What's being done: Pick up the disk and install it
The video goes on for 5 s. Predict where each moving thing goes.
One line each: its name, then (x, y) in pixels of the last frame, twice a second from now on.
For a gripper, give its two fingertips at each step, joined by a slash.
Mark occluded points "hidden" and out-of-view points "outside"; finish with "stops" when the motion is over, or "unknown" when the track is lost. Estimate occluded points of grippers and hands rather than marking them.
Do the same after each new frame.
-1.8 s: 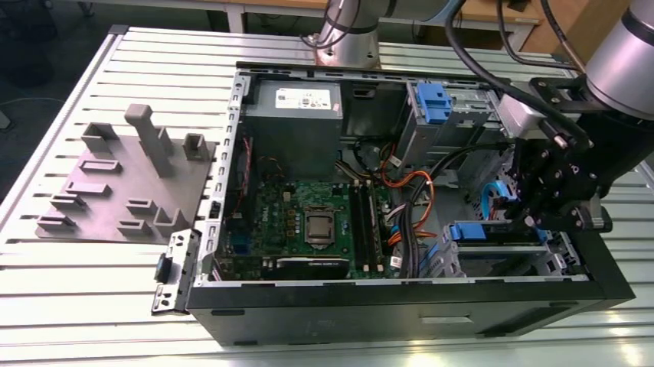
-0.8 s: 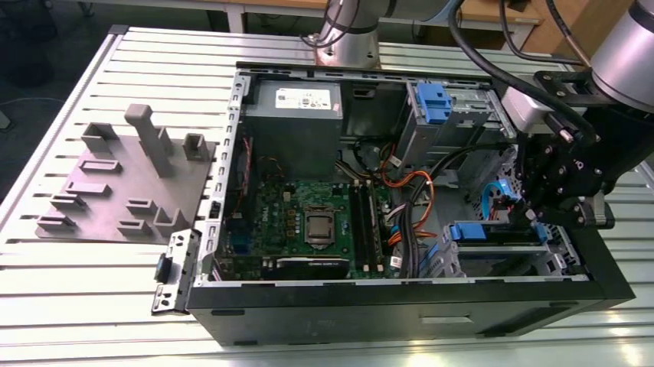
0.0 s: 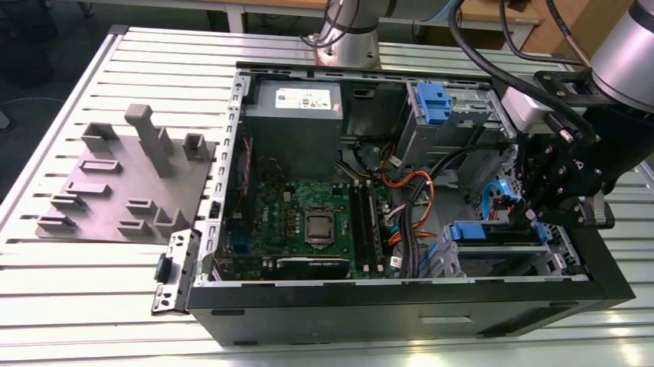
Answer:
gripper: (520, 220)/(520, 220) (520, 220)/(520, 220) (520, 220)/(520, 220) (523, 217)/(523, 218) (527, 213)/(527, 213) (525, 211)/(526, 212) (525, 211)/(526, 211) (525, 211)/(526, 211) (525, 211)/(525, 211) (525, 207)/(525, 208) (527, 201)/(527, 202)

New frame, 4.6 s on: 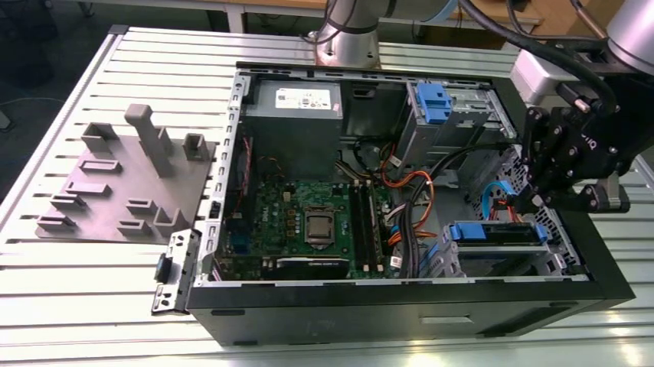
gripper: (525, 206)/(525, 207) (527, 200)/(528, 201) (526, 196)/(526, 196) (524, 195)/(524, 195) (521, 194)/(523, 199) (516, 194)/(522, 204) (514, 196)/(520, 206) (513, 198)/(518, 208) stops

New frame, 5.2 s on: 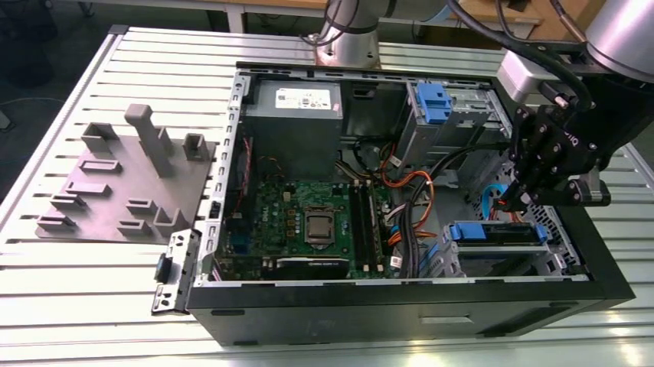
gripper: (513, 202)/(515, 206) (509, 203)/(511, 207) (506, 206)/(508, 210) (504, 207)/(506, 211) (503, 207)/(505, 211) (503, 207)/(505, 211) (504, 211)/(506, 215) (505, 215)/(508, 219) stops

